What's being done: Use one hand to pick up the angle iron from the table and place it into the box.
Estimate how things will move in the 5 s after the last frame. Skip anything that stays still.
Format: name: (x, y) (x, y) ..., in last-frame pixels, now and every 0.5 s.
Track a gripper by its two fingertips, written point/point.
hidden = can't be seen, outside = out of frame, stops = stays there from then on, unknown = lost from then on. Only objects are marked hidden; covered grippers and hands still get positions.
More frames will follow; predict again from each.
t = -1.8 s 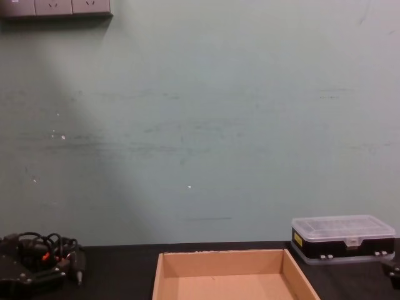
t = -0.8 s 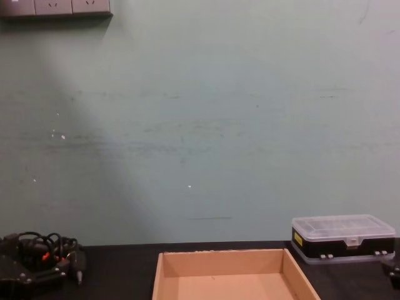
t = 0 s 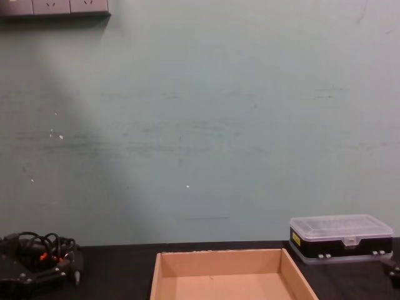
robot's right gripper: (385, 265)/outside (391, 217)/outside outside outside outside outside stops

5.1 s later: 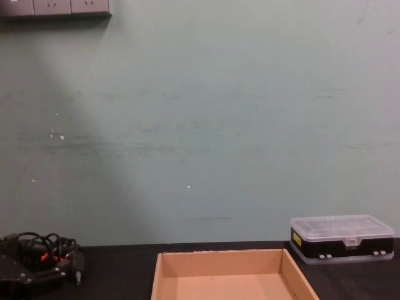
silver angle iron: hidden hidden (355, 276) (292, 251) (272, 268) (261, 296) (254, 294) stops
robot's right gripper: outside outside (360, 291)/(361, 270) (287, 256)/(296, 241) (264, 269)/(274, 254) (261, 280)/(275, 259) (260, 279)/(283, 246) (280, 238)/(304, 208) (330, 258)/(339, 216) outside/(349, 278) outside

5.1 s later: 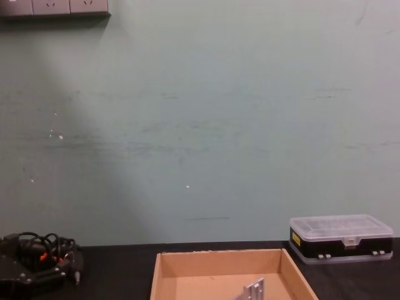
silver angle iron: hidden hidden hidden hidden hidden hidden hidden hidden hidden (299, 297) (247, 274)
robot's right gripper: outside outside outside outside outside outside outside outside outside outside (219, 247)/(227, 228)

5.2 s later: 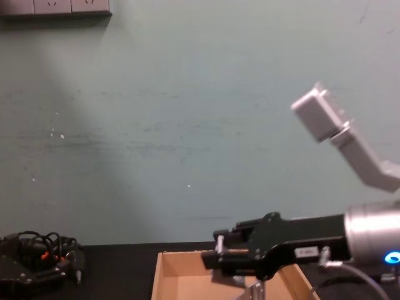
silver angle iron: (226, 265) (220, 287) hidden hidden (211, 298) stops
robot's right gripper: (205, 261)/(215, 242) (200, 290)/(211, 270) outside/(218, 268) (213, 278)/(236, 239) (254, 238)/(280, 201) (274, 297)/(296, 245) outside outside outside outside outside

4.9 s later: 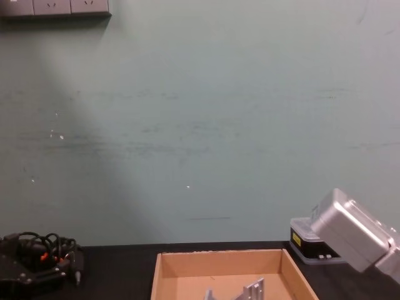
silver angle iron: hidden hidden hidden hidden hidden hidden (264, 269) (283, 269) (284, 282) hidden hidden
robot's right gripper: outside outside outside outside outside outside (256, 288)/(267, 268) (284, 276)/(295, 260) (281, 291)/(293, 274) (275, 298)/(287, 281) outside/(292, 273)

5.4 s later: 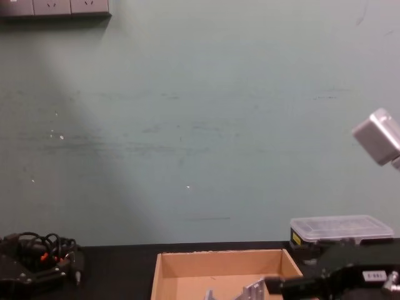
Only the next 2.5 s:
robot's right gripper: (269, 286)/(297, 253) (304, 225)/(339, 202) (345, 239)/(386, 219) (345, 252)/(386, 231) stops

